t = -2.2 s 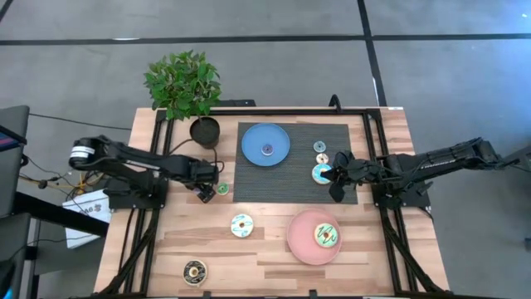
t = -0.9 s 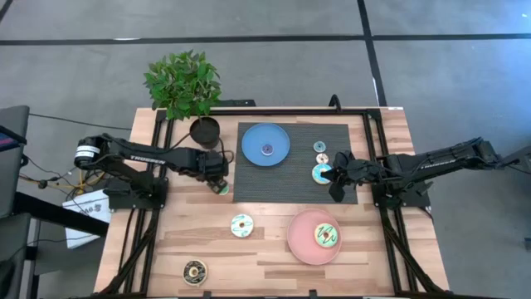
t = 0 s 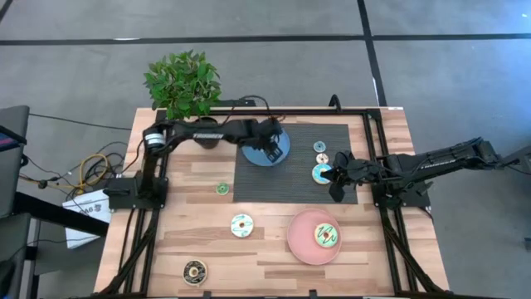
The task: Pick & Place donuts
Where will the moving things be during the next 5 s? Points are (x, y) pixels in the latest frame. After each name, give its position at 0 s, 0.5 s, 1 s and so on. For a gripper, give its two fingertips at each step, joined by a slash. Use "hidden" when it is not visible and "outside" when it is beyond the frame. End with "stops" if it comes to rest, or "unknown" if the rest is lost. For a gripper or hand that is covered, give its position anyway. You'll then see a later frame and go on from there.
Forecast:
robot's left gripper: (266, 139)/(273, 146) (256, 136)/(264, 142) (254, 134)/(264, 142) (259, 128)/(270, 138) (264, 149)/(266, 155) (246, 176)/(246, 176) (237, 175)/(237, 175) stops
robot's right gripper: (321, 175)/(321, 175) (321, 175)/(321, 175) (321, 175)/(321, 175) (321, 175)/(321, 175) (316, 163)/(316, 162) (304, 144)/(312, 138) (312, 143)/(325, 136) (314, 151)/(327, 145) (312, 150)/(323, 145) (314, 149)/(321, 146) (284, 129)/(290, 126)

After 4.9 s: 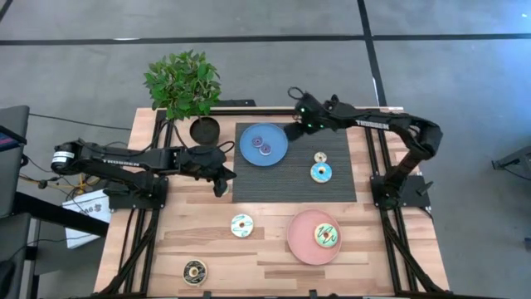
robot's left gripper: (237, 175)/(237, 175) (236, 175)/(236, 176) (236, 175)/(236, 176) (236, 175)/(236, 175) (234, 172)/(235, 172) (232, 184)/(232, 184) (211, 221)/(211, 221) (187, 245)/(190, 248) (189, 258)/(196, 267) (188, 258)/(191, 267) (194, 263)/(194, 273)
robot's right gripper: (293, 131)/(299, 129) (275, 143)/(281, 139) (276, 146)/(284, 140) (277, 145)/(286, 138) (295, 152)/(299, 148) (331, 191)/(331, 191) (343, 205)/(343, 205) stops

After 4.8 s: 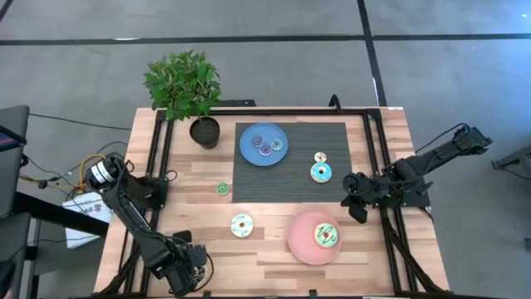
large chocolate sprinkle donut: (195, 272) (195, 272) (196, 272) (197, 272) (197, 272) hidden hidden hidden (300, 230) (302, 225) (308, 228)
robot's left gripper: (192, 260)/(192, 270) (192, 259)/(194, 269) (193, 261)/(194, 270) (193, 260)/(194, 269) (194, 263)/(194, 267) (197, 266)/(198, 269) (234, 240)/(235, 243) (276, 209)/(277, 212) (294, 217)/(294, 220) (298, 212)/(299, 215) (307, 221)/(307, 224)

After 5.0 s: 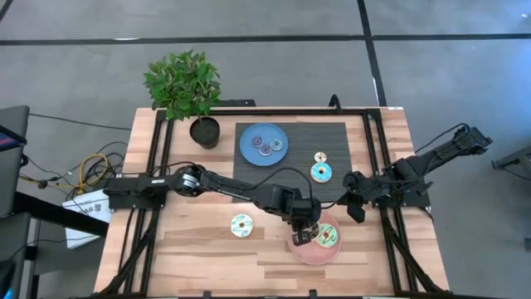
robot's left gripper: (307, 221)/(307, 224) (300, 217)/(302, 222) (300, 216)/(302, 224) (306, 208)/(308, 216) (284, 194)/(284, 195) (259, 184)/(259, 185) (225, 177)/(225, 177) (212, 175)/(212, 175) (209, 179)/(209, 179) stops
robot's right gripper: (338, 203)/(338, 203) (338, 203)/(338, 203) (338, 203)/(338, 203) (338, 203)/(338, 203) (337, 203)/(337, 203) (328, 189)/(328, 189) (306, 145)/(314, 140) (310, 148)/(323, 147) (313, 157)/(326, 156) (313, 158)/(325, 157) (313, 156)/(321, 155)

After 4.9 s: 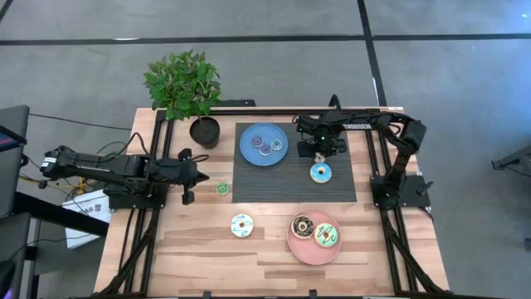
small white sprinkle donut: (319, 157) (294, 144) (269, 131) (268, 135) stops
robot's left gripper: (209, 178)/(209, 178) (209, 178)/(209, 178) (209, 180)/(209, 180) (209, 180)/(209, 180) (209, 182)/(209, 182) (210, 181)/(210, 181) (211, 175)/(211, 176) (215, 173)/(220, 185) (220, 177)/(224, 189) stops
robot's right gripper: (314, 158)/(323, 157) (277, 128)/(285, 128) (264, 133)/(272, 130) (263, 135)/(272, 132) (264, 130)/(275, 124) (275, 118)/(279, 114) (301, 159)/(301, 159) (326, 174)/(326, 174) stops

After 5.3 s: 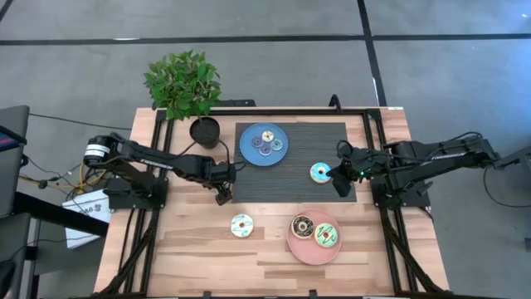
robot's left gripper: (220, 177)/(228, 192) (217, 177)/(225, 193) (218, 178)/(224, 191) (227, 172)/(233, 184) (222, 166)/(230, 176) (220, 175)/(228, 185) (219, 179)/(227, 189) (216, 177)/(224, 187) (212, 181)/(220, 190) (213, 182)/(220, 190) (218, 182)/(225, 189)

